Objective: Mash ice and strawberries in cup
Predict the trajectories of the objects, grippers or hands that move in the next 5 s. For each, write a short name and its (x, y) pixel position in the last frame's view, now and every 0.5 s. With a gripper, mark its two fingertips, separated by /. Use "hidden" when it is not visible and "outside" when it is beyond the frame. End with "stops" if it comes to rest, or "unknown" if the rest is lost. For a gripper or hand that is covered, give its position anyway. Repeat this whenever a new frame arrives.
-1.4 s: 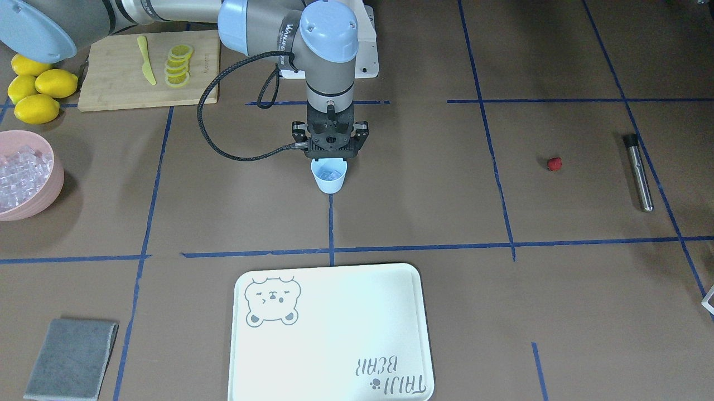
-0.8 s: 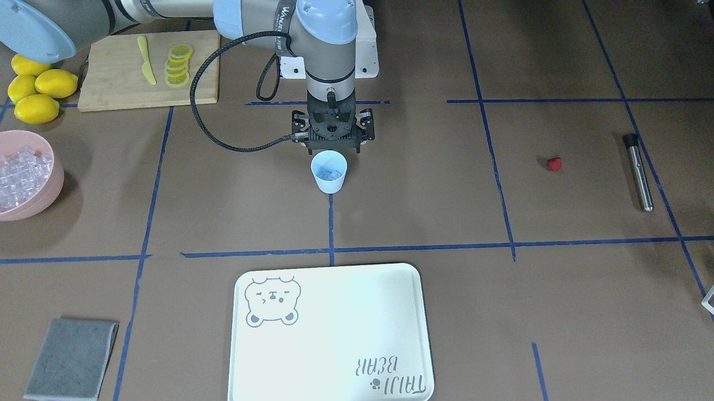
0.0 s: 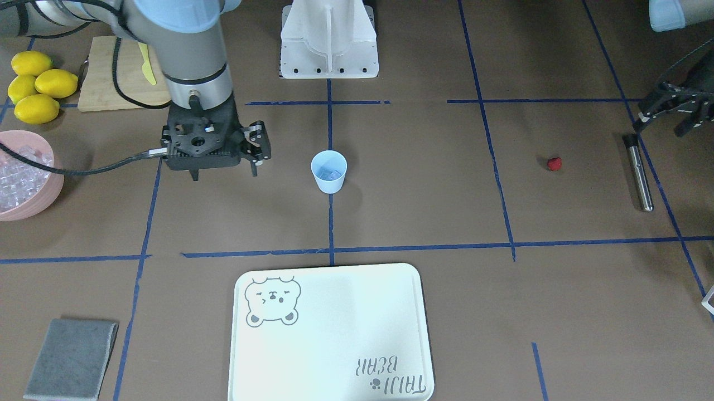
red strawberry: (554, 164) (554, 164) (554, 164) (554, 164) (554, 164) (554, 164) (554, 164) (551, 160) (545, 154) (539, 147) (504, 146)
robot's left gripper: (677, 134)/(638, 130) (617, 147)/(581, 147) (588, 160)/(555, 161) (580, 163)/(547, 164) (575, 164)/(543, 166) (572, 166)/(541, 167) (570, 166)/(542, 168) (566, 167)/(544, 169) (561, 168)/(548, 169) (549, 155)/(537, 155) (516, 143)/(503, 143)
robot's right gripper: (255, 172)/(203, 176) (187, 180)/(131, 189) (161, 183)/(103, 192) (153, 179)/(96, 187) (153, 179)/(96, 187) (154, 179)/(97, 187) (154, 179)/(98, 187) (154, 179)/(97, 187) (154, 179)/(97, 187) (147, 180)/(90, 188) (87, 186)/(25, 196)

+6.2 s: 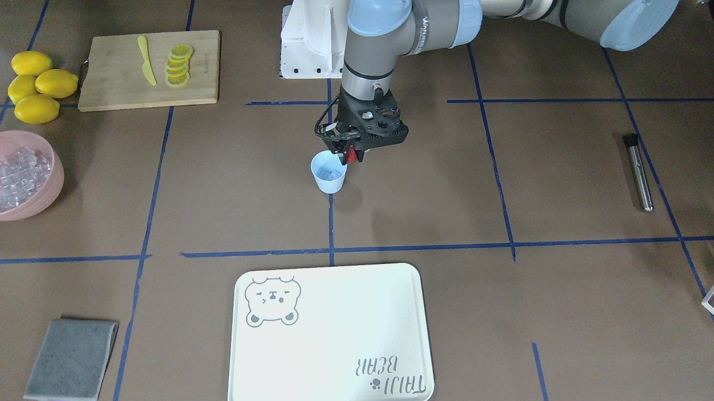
red strawberry: (350, 155) (340, 164) (330, 173) (326, 178) stops
robot's left gripper: (358, 159)/(344, 162) (340, 162)/(326, 164) (337, 162)/(323, 164) (349, 157)/(310, 162) (379, 164)/(336, 168) (446, 174)/(403, 177) (549, 186)/(504, 186) (656, 180)/(610, 174) (690, 177)/(648, 170) (692, 186)/(656, 185) (670, 189)/(635, 189)

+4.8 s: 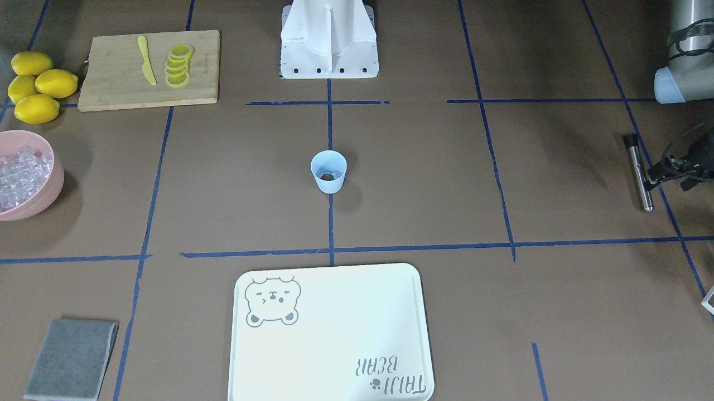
steel muddler with black tip: (639, 172) (639, 172) (639, 172) (639, 172) (639, 172) (638, 172) (637, 173) (634, 170) (607, 172) (559, 170) (493, 145)
robot's left gripper: (681, 188)/(647, 188) (664, 189)/(629, 188) (664, 187)/(629, 187) (662, 187)/(628, 186) (659, 187)/(626, 186) (649, 189)/(630, 188) (643, 190)/(632, 190) (644, 189)/(631, 187) (618, 191)/(603, 185) (573, 193)/(556, 184) (540, 158)/(522, 146)

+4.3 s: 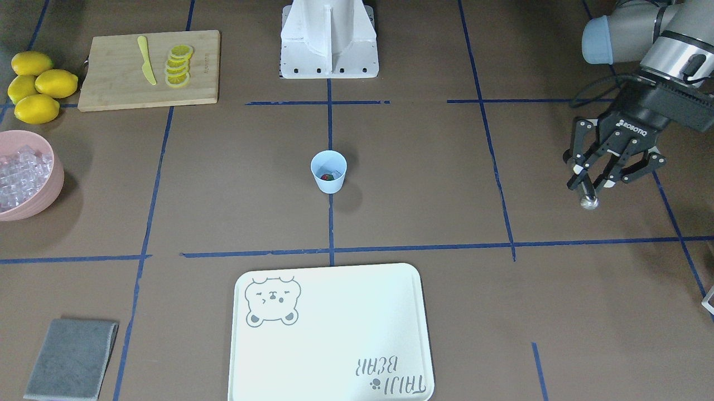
steel muddler with black tip: (580, 178) (514, 153) (448, 128) (395, 119) (357, 127) (335, 133) (330, 137) (326, 142) (326, 149) (328, 153) (330, 157)
robot's left gripper: (584, 197)/(568, 189) (559, 170)/(541, 158) (469, 136)/(453, 123) (390, 126)/(377, 114) (347, 130)/(334, 119) (336, 137)/(324, 127) (327, 141)/(315, 132) (327, 145)/(315, 136) (328, 151)/(316, 142) (332, 158)/(321, 150) (332, 161)/(320, 152)

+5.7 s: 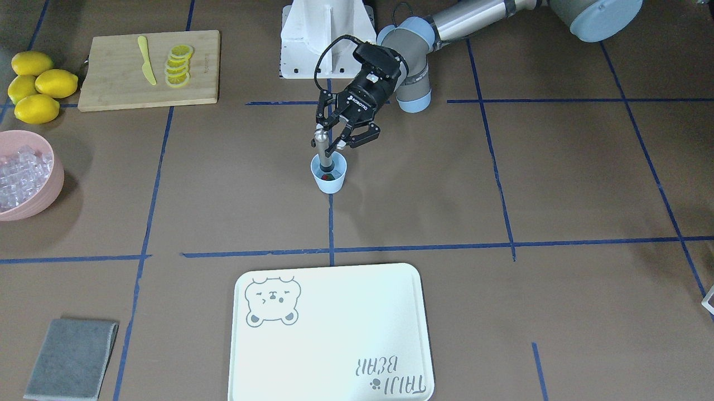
steel muddler with black tip: (325, 153) (348, 159) (370, 166) (430, 182) (501, 199) (553, 180) (602, 162) (620, 161) (635, 162) (642, 164) (642, 164)
robot's left gripper: (325, 154)/(313, 146) (331, 144)/(319, 134) (363, 163)/(350, 152) (436, 200)/(425, 191) (509, 219)/(500, 212) (588, 195)/(581, 192) (608, 184)/(601, 183) (626, 181)/(617, 181) (647, 180)/(636, 180) stops

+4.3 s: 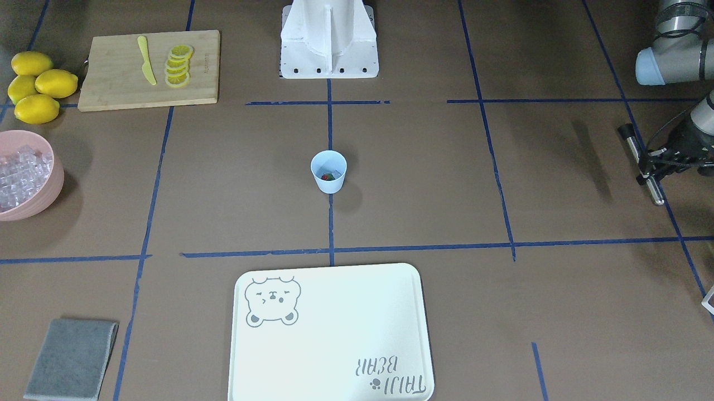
robot's left gripper: (650, 182)/(639, 182) (644, 183)/(633, 184) (648, 182)/(636, 182) (649, 181)/(637, 181) (653, 179)/(635, 179) (666, 175)/(628, 175) (701, 160)/(656, 157) outside outside stops

